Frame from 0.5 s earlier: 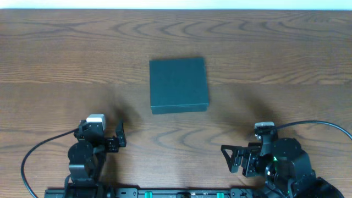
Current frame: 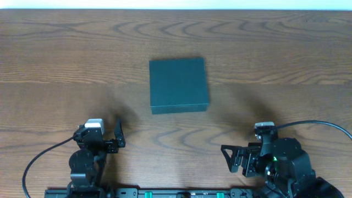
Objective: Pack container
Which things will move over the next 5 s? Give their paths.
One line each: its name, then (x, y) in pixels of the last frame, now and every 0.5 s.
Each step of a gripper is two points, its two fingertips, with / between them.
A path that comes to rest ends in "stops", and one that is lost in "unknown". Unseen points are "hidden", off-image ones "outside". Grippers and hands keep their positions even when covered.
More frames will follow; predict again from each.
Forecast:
right gripper: (222, 146)/(249, 144) (223, 145)/(251, 141) (224, 143)/(253, 139) (224, 142)/(254, 136) stops

